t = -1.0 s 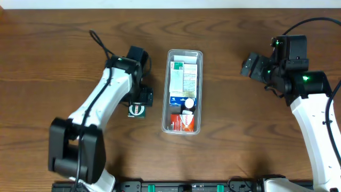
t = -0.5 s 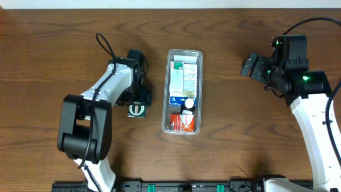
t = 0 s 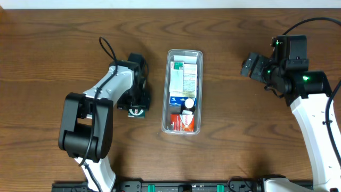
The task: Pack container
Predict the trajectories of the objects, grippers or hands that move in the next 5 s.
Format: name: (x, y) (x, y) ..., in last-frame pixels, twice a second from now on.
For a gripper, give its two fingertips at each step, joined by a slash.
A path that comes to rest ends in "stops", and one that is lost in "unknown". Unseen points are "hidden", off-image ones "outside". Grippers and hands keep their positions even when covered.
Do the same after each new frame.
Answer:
small green box with white round logo: (136, 109) (133, 103) hidden hidden hidden (188, 121) stops
robot's left gripper: (128, 109)/(144, 110) (125, 114)/(139, 115) (140, 96)/(157, 98) (171, 113)/(188, 114) (177, 119)/(193, 120) (161, 111)/(190, 112) (75, 104)/(114, 100) (45, 121)/(85, 115) (42, 132)/(79, 118) (65, 124)/(97, 114) (82, 127)/(110, 120)

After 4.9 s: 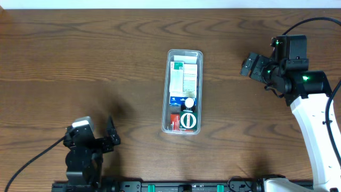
robot's left gripper: (80, 126)/(108, 118) (87, 129)/(113, 123) (90, 131)/(116, 125) stops
robot's right gripper: (245, 62)/(270, 73) (245, 62)/(270, 73) (245, 62)/(270, 73) (245, 62)/(270, 73) (255, 60)/(283, 70) (258, 97)/(287, 102) (256, 110)/(284, 115) (254, 112)/(280, 116) stops

